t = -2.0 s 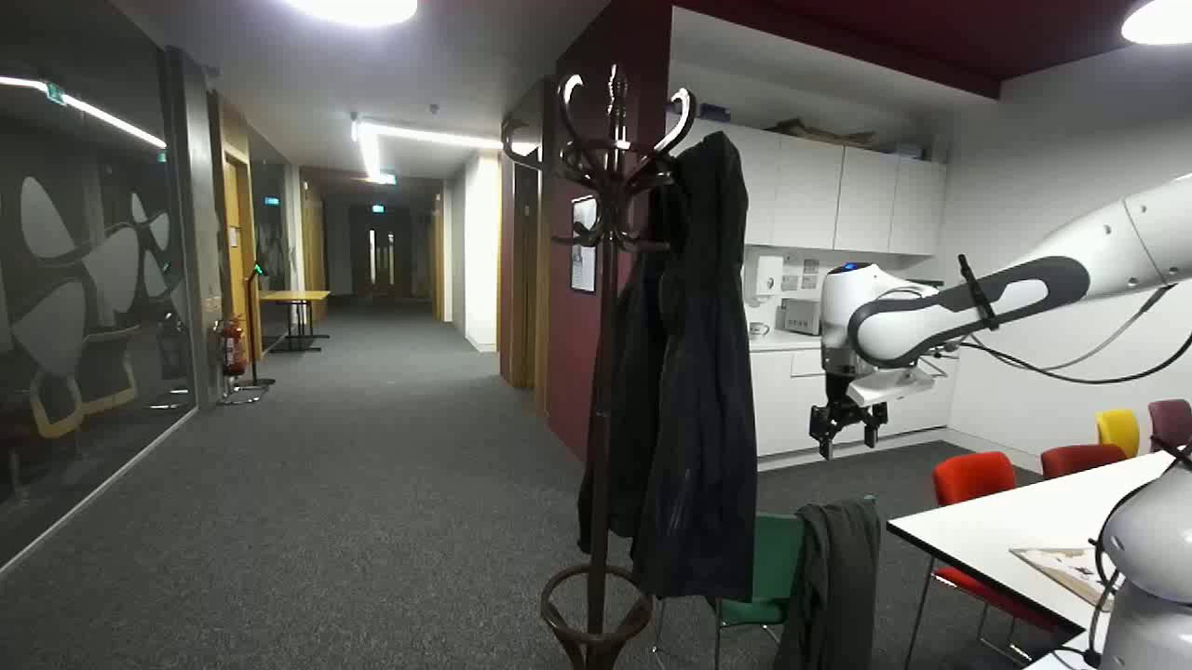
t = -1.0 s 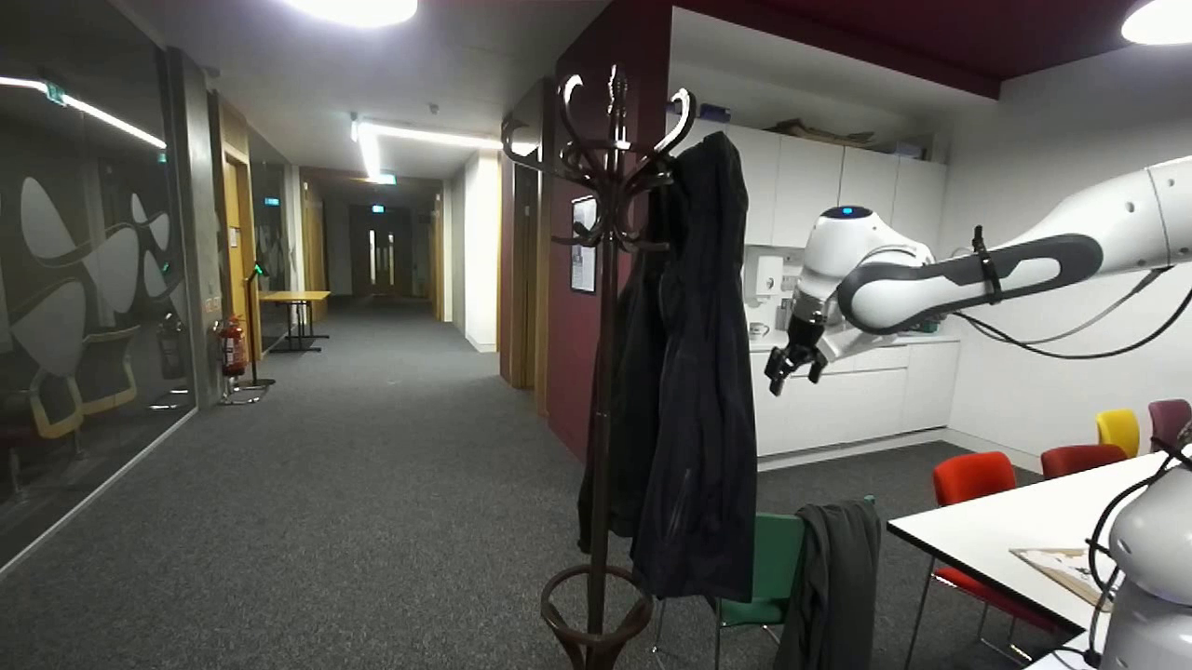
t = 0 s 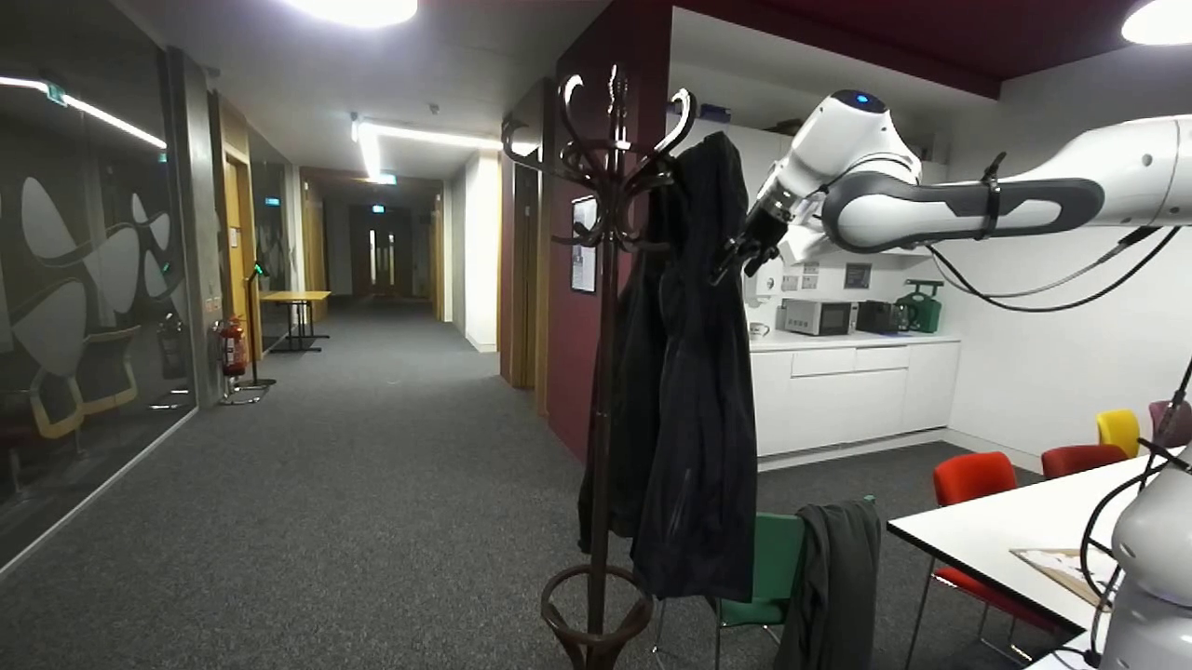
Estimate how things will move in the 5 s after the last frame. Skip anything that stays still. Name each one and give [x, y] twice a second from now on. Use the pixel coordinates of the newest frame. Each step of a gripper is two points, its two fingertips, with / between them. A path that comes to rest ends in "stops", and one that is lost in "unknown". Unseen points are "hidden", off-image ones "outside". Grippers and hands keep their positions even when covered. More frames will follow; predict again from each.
black hooded jacket: [644, 372] [644, 372] [644, 372] [644, 372] [644, 372] [644, 372] [642, 372] [642, 373] [650, 374] [664, 376] [672, 376]
gripper: [745, 272]/[711, 280] [743, 230]/[709, 244] [737, 196]/[700, 209] [717, 162]/[678, 167] [691, 152]/[652, 151] [680, 136]/[640, 136] [676, 132]/[636, 131] [666, 133]/[626, 131] [651, 136]/[612, 133] [628, 150]/[589, 150] [602, 164]/[563, 167]

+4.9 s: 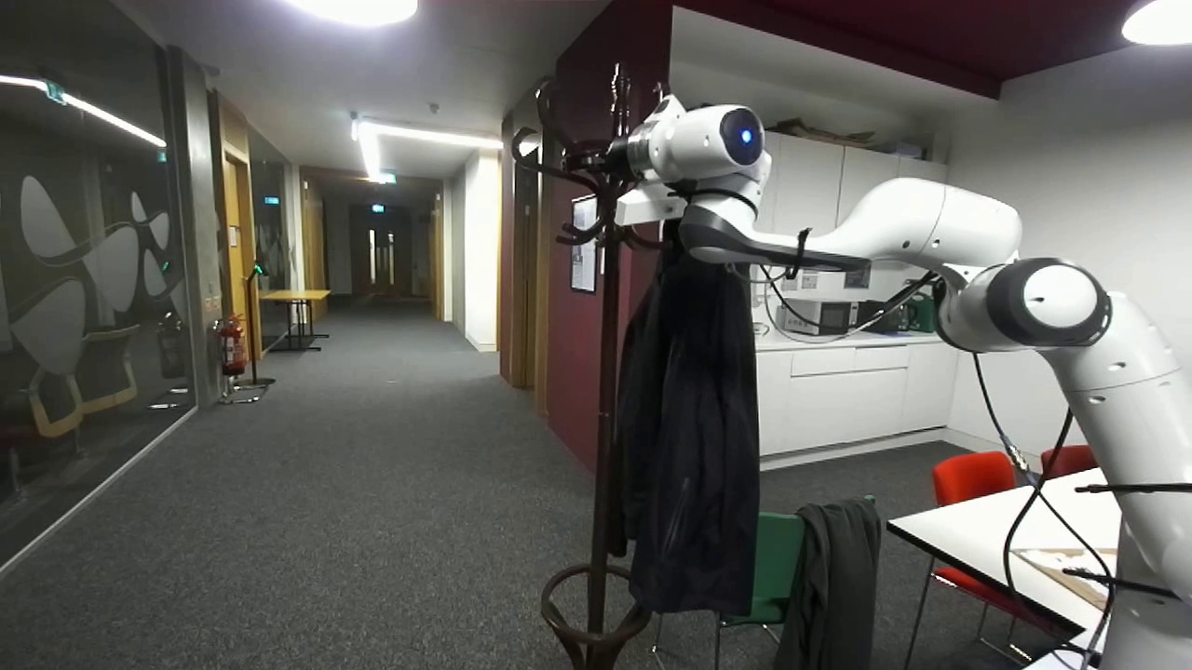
gripper: [603, 164]/[564, 167] [617, 157]/[575, 159] [647, 135]/[602, 138] [682, 124]/[635, 126] [705, 115]/[657, 117] [725, 114]/[679, 115] [730, 124]/[685, 128] [720, 131]/[675, 135] [707, 131]/[663, 136] [692, 130]/[650, 136] [677, 123]/[636, 131]

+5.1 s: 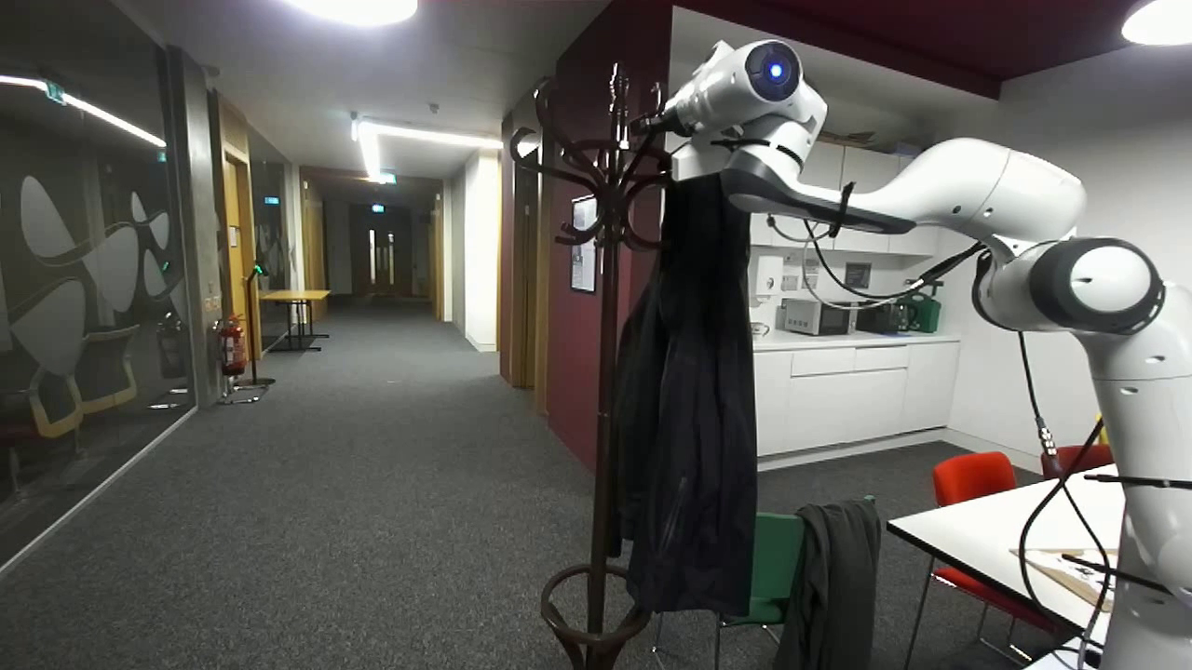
gripper: [675, 122]/[634, 131] [665, 128]/[624, 138] [653, 133]/[613, 143] [653, 129]/[613, 139] [649, 118]/[609, 128] [643, 119]/[602, 129] [635, 122]/[594, 133] [622, 130]/[582, 141] [605, 146]/[565, 158] [615, 164]/[574, 179] [654, 172]/[613, 191]

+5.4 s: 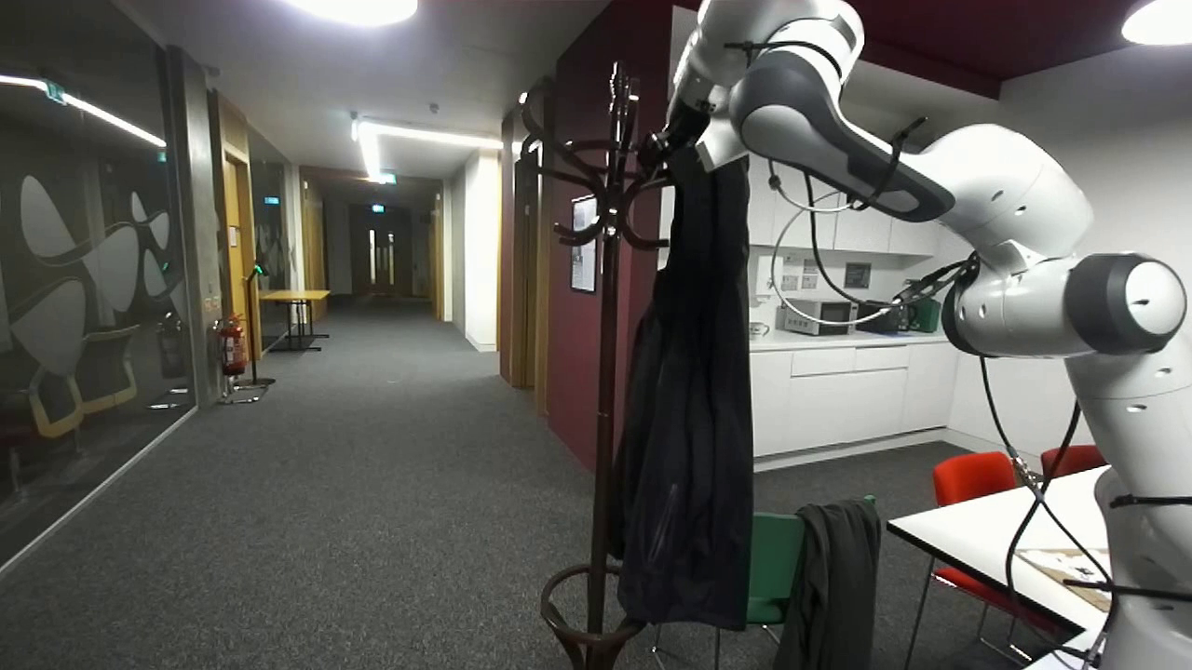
gripper: [691, 158]/[649, 177] [746, 127]/[700, 142] [806, 100]/[757, 111] [834, 82]/[783, 85] [808, 83]/[764, 74] [790, 106]/[752, 86] [788, 110]/[751, 88] [784, 136]/[744, 119] [792, 173]/[750, 161] [831, 168]/[789, 161] [840, 176]/[805, 172]

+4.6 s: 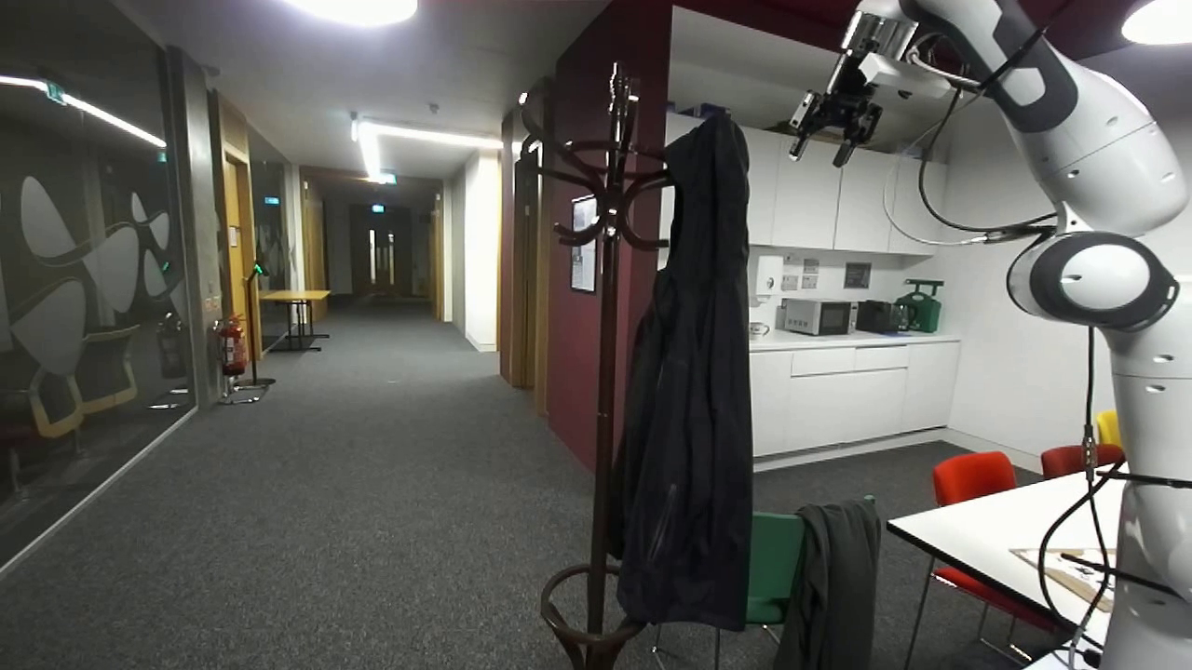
gripper: [835, 167]/[794, 161] [839, 179]/[805, 174] [833, 184]/[800, 179] [817, 163]/[787, 161] [786, 154]/[760, 152] [763, 159]/[741, 155] [760, 151]/[738, 146] [744, 155]/[724, 151] [727, 170]/[714, 168] [720, 165]/[719, 165] [715, 144]/[715, 144]

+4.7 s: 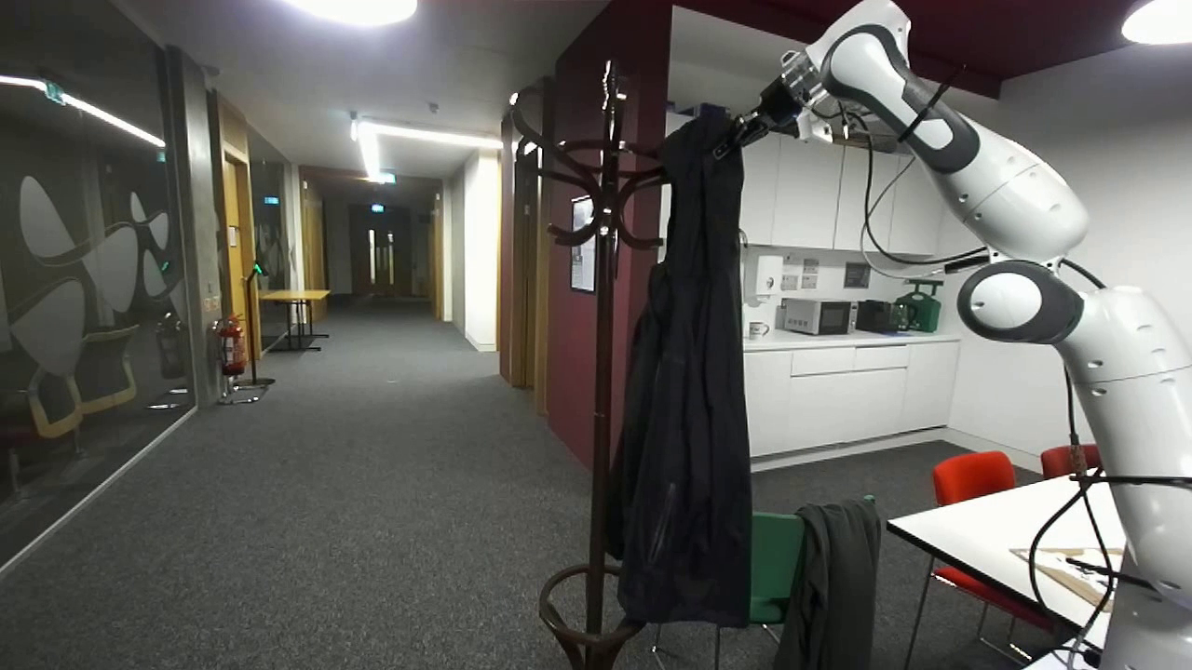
dark navy jacket: [693, 391] [693, 394] [704, 410] [705, 414] [691, 413] [673, 419] [699, 430] [752, 443] [851, 443] [849, 441] [864, 437]
gripper: [717, 158]/[716, 158] [715, 128]/[714, 128] [711, 111]/[710, 111] [704, 91]/[703, 91] [693, 81]/[693, 81] [680, 83]/[679, 83] [704, 101]/[703, 101] [762, 133]/[762, 133] [820, 135]/[818, 135] [858, 125]/[856, 125] [881, 127]/[879, 127]

